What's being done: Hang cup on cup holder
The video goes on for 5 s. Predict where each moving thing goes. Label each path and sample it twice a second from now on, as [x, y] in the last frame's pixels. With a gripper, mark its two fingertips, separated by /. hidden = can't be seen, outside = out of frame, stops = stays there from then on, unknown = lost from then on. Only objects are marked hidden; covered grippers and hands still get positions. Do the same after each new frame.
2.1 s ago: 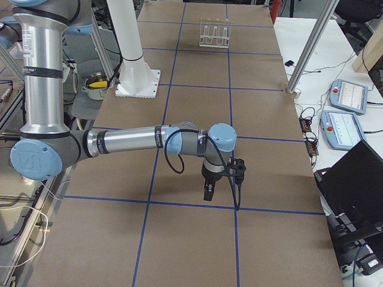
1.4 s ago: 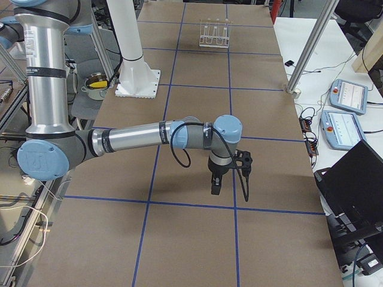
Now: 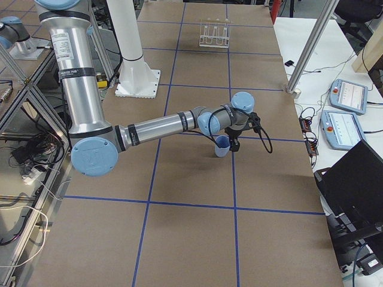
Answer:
light blue cup: [222, 146] [222, 146] [222, 146] hidden hidden hidden hidden [215, 64] [199, 37] [194, 25] [193, 23]
robot's left gripper: outside outside outside outside outside outside [234, 3]/[234, 6] [234, 10]/[236, 7] [224, 16]/[227, 7] [208, 25]/[214, 11] [202, 25]/[209, 10]
robot's right gripper: [227, 133]/[231, 149] [224, 139]/[228, 155] [221, 142]/[224, 157] [221, 146]/[224, 157] [224, 145]/[224, 146] [228, 118]/[229, 118] [228, 94]/[228, 95] [217, 72]/[217, 72] [200, 45]/[200, 46] [195, 33]/[195, 34] [195, 33]/[195, 34]

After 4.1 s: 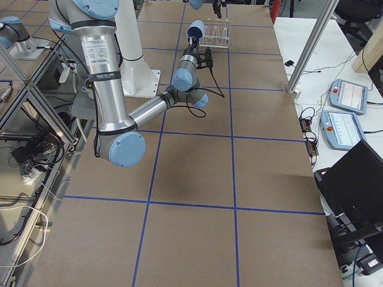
light blue cup: [196, 30] [194, 23] [193, 23] [193, 24] [193, 24] [192, 24] [190, 22] [205, 23] [220, 24] [231, 16] [233, 13]
robot's left gripper: [220, 18]/[224, 8] [206, 25]/[212, 11] [201, 25]/[208, 10] [195, 28]/[202, 14] [193, 27]/[200, 13] [192, 28]/[197, 17] [190, 24]/[196, 14] [203, 19]/[207, 8] [219, 21]/[221, 13] [234, 11]/[235, 9] [234, 6]/[234, 8]
robot's right gripper: [198, 40]/[198, 41] [195, 33]/[195, 34] [195, 34]/[195, 34] [194, 34]/[194, 35] [195, 35]/[195, 36] [194, 33]/[194, 36] [194, 31]/[195, 44] [214, 51]/[216, 69] [242, 94]/[247, 112] [261, 132]/[267, 150] [257, 153]/[262, 172]

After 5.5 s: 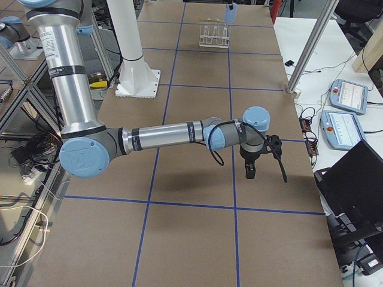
light blue cup: [230, 14] [230, 17] [230, 20] [229, 23] [227, 28] [224, 33] stops
robot's left gripper: [232, 6]/[231, 10] [234, 8]/[233, 13] [233, 11]/[233, 16] [231, 16]/[230, 20] [228, 18]/[227, 23] [228, 17]/[225, 23] [230, 10]/[228, 16] [228, 1]/[227, 6] outside/[226, 0] outside outside
robot's right gripper: [246, 157]/[248, 176] [243, 159]/[244, 177] [243, 158]/[244, 177] [243, 158]/[244, 177] [243, 158]/[244, 176] [240, 156]/[241, 174] [239, 157]/[240, 176] [233, 165]/[233, 184] [226, 172]/[224, 192] [213, 181]/[211, 202] [218, 175]/[216, 195]

